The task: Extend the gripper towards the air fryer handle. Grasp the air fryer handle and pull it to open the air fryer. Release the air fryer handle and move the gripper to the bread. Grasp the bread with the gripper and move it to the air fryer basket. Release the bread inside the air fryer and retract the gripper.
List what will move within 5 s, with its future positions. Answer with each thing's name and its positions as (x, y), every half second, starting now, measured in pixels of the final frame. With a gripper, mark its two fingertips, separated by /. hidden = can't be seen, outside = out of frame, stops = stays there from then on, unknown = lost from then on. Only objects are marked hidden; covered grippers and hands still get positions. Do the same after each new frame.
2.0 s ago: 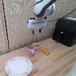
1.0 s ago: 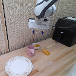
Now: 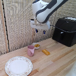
gripper: (44, 33)/(38, 32) (46, 34)/(40, 32) (48, 34)/(43, 31) (52, 33)/(46, 31) (55, 34)/(50, 32) (57, 34)/(53, 32) (58, 33)/(54, 31) (62, 34)/(58, 32) (66, 35)/(61, 33) (65, 36)/(60, 35) (64, 37)/(60, 36)

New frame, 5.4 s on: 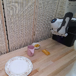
black air fryer basket: (66, 35) (65, 36) (64, 36) (61, 37) (60, 38) (59, 38) (59, 40) stops
gripper: (63, 37)/(61, 37) (63, 38)/(60, 37) (61, 38)/(59, 38) (57, 38)/(55, 38) (55, 39)/(53, 39) (56, 41)/(54, 40) (56, 41)/(53, 41) (56, 40)/(52, 39) (55, 33)/(49, 32) (53, 32)/(47, 32) (51, 32)/(44, 33)

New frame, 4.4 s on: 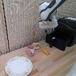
golden oblong bread: (46, 52) (46, 52) (46, 52) (46, 52) (46, 52) (46, 52) (46, 52) (46, 52) (46, 52) (47, 48) (47, 40)
gripper: (53, 32)/(47, 32) (51, 32)/(45, 33) (50, 33)/(43, 34) (52, 37)/(45, 38) (51, 43)/(45, 45) (51, 46)/(45, 48) (51, 49)/(45, 51) (51, 51)/(45, 53) (50, 52)/(46, 53) (49, 48)/(45, 49) (50, 39)/(46, 39)

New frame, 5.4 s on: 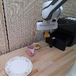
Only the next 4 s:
golden oblong bread: (47, 34) (50, 32) (53, 30) (56, 27) (58, 31) (59, 34) (58, 37) (59, 39) hidden
gripper: (50, 34)/(45, 34) (49, 31)/(44, 31) (53, 28)/(48, 28) (59, 28)/(55, 27) (61, 31)/(57, 31) (62, 34)/(58, 33) (61, 38)/(58, 37) (62, 39)/(58, 38) (63, 35)/(58, 34)

